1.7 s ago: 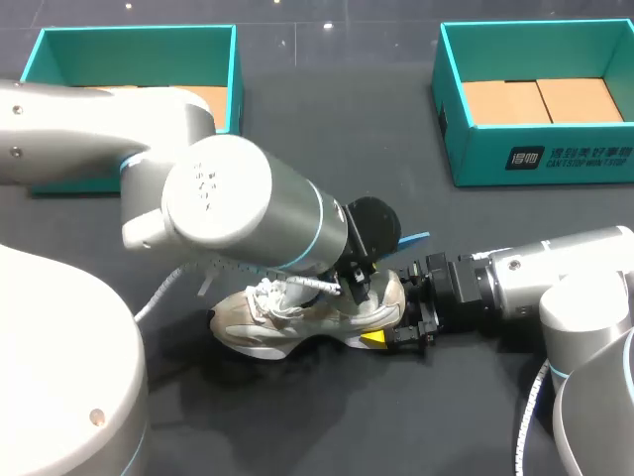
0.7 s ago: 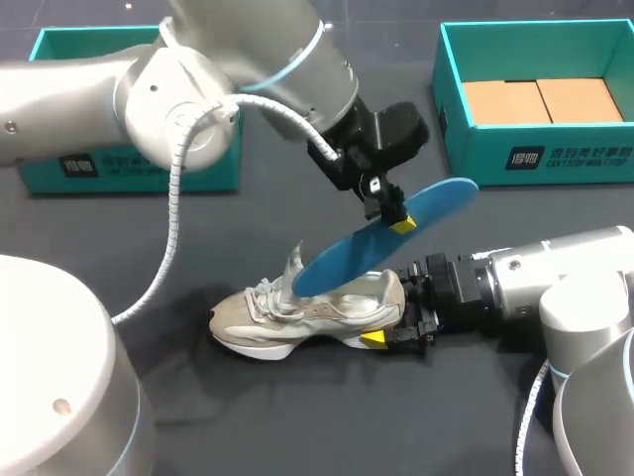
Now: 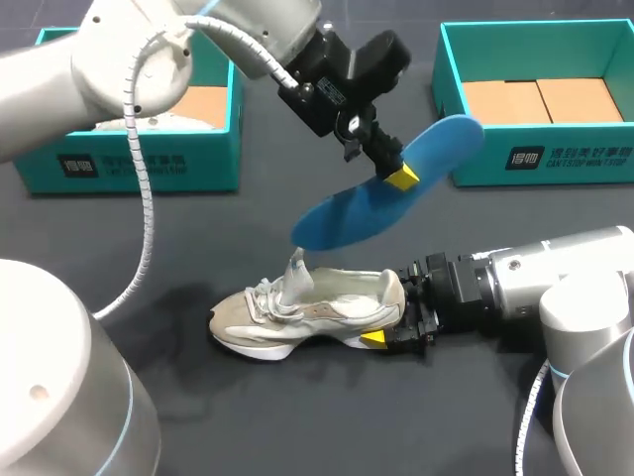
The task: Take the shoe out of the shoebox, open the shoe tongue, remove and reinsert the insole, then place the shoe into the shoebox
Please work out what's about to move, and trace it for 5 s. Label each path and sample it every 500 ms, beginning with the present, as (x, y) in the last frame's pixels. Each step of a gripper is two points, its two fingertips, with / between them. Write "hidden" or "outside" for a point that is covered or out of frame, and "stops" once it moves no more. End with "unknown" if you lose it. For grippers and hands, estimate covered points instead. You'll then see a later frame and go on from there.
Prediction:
blue and black insole: (386, 187) (376, 154) (366, 120) (348, 107) (340, 110) (293, 121) (269, 128) (264, 131) (258, 134) stops
robot's left gripper: (412, 182)/(412, 184) (422, 156)/(422, 157) (396, 94)/(396, 96) (364, 81)/(365, 82) (354, 81)/(354, 83) (306, 93)/(306, 94) (280, 97)/(280, 98) (267, 105)/(267, 107) stops
robot's right gripper: (361, 337)/(357, 295) (361, 337)/(357, 295) (361, 337)/(357, 295) (361, 337)/(357, 295) (361, 337)/(357, 295) (361, 337)/(357, 295) (361, 337)/(357, 295) (362, 337)/(358, 295) (370, 340)/(368, 295) (385, 327)/(383, 284) (384, 318)/(383, 273)

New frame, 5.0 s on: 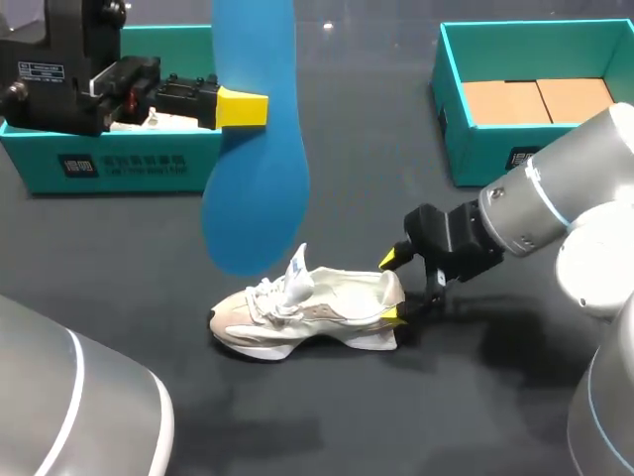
robot's right gripper: (384, 318)/(383, 273) (379, 317)/(379, 272) (374, 310)/(375, 266) (365, 309)/(369, 264) (358, 304)/(363, 258) (349, 289)/(354, 243) (346, 288)/(350, 244) (345, 294)/(349, 258) (345, 302)/(348, 274) (342, 302)/(343, 285) (341, 298)/(342, 296)

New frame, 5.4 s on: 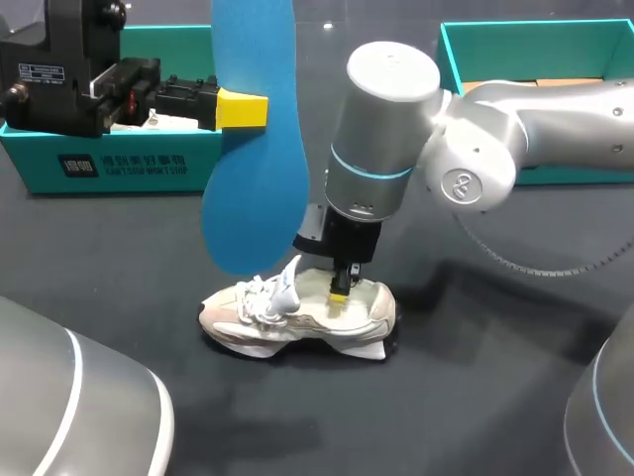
white and beige sneaker: (300, 315) (297, 299) (295, 291) (294, 289) (300, 290) (312, 294) (319, 296) stops
robot's right gripper: (335, 299)/(336, 297) (336, 290)/(336, 288) (328, 280)/(329, 279) (318, 289)/(321, 288) (322, 295)/(325, 294) (336, 304)/(339, 304) (342, 308)/(345, 308) (326, 303)/(360, 303) (321, 283)/(370, 282) (340, 273)/(386, 273) (345, 229)/(381, 237)

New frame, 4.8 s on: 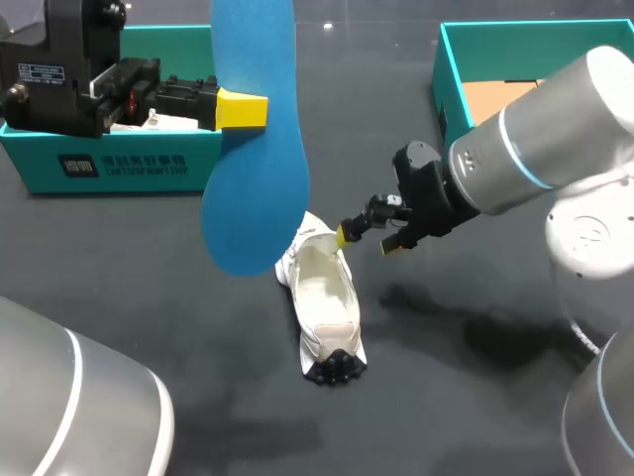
blue and black insole: (256, 135) (256, 135) (256, 135) (256, 135) (256, 131) (262, 110) (273, 97) (279, 115) (285, 135) (293, 148) (302, 157)
robot's left gripper: (267, 109)/(267, 110) (267, 109)/(267, 110) (267, 109)/(267, 110) (267, 109)/(267, 110) (267, 109)/(267, 110) (272, 89)/(271, 91) (282, 100)/(282, 104) (280, 115)/(280, 119) (292, 142)/(292, 145) (296, 161)/(296, 164) (313, 186)/(312, 188)
robot's right gripper: (337, 241)/(379, 246) (364, 224)/(393, 236) (371, 200)/(395, 217) (382, 194)/(403, 213) (387, 172)/(396, 208) (385, 167)/(392, 207) (385, 166)/(392, 206) (388, 153)/(390, 197) (384, 149)/(383, 196) (382, 142)/(381, 189) (359, 130)/(361, 176)

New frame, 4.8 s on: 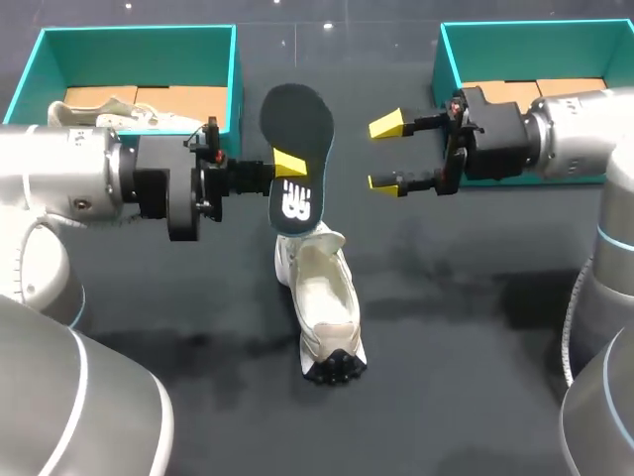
blue and black insole: (297, 156) (308, 159) (319, 161) (327, 166) (333, 161) (335, 158) (337, 163) (340, 169) (339, 175) (337, 181) (337, 182)
robot's left gripper: (306, 173)/(306, 176) (322, 185)/(322, 187) (335, 180)/(334, 182) (342, 183)/(342, 185) (348, 183)/(348, 185) (349, 182)/(348, 184) (348, 181)/(348, 184) (315, 157)/(307, 196) (255, 124)/(234, 163) (269, 96)/(238, 137) (299, 66)/(246, 96)
robot's right gripper: (368, 131)/(367, 177) (344, 134)/(348, 178) (332, 145)/(334, 167) (330, 143)/(331, 161) (328, 149)/(328, 158) (330, 150)/(331, 161) (331, 156)/(331, 158) (336, 163)/(336, 165) (333, 178)/(333, 181) stops

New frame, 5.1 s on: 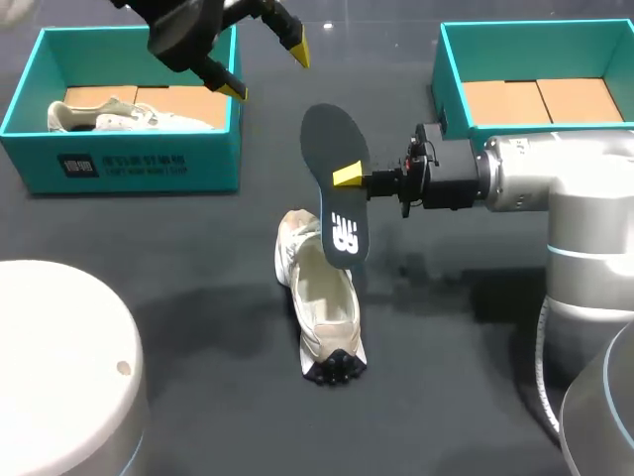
robot's left gripper: (304, 63)/(248, 93) (355, 55)/(291, 81) (377, 67)/(309, 77) (375, 75)/(307, 73) (349, 86)/(281, 92) (322, 88)/(258, 109) (309, 92)/(252, 125) (286, 95)/(241, 136) (270, 102)/(237, 151) (256, 118)/(235, 169) (278, 138)/(267, 188)

